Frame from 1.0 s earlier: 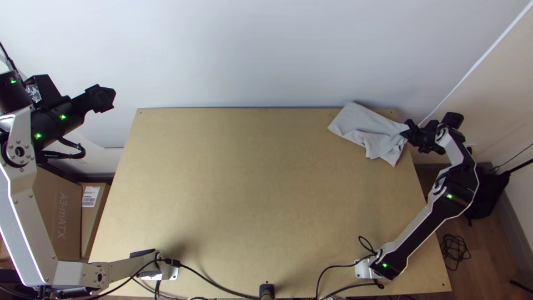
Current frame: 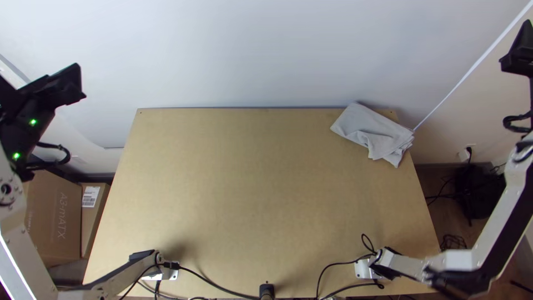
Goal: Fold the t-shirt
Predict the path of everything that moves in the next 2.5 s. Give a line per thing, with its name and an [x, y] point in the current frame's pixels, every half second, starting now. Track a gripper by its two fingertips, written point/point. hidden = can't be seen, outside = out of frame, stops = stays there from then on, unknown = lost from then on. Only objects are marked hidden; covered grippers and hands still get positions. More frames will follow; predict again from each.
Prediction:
robot's left gripper: [53, 76]/[85, 63] [44, 142]/[82, 132] [113, 180]/[140, 173] [133, 189]/[158, 184] stops
robot's right gripper: [521, 15]/outside [446, 118]/[494, 114] [405, 169]/[438, 171] [376, 177]/[397, 183] [370, 181]/[391, 186] [370, 181]/[391, 186]

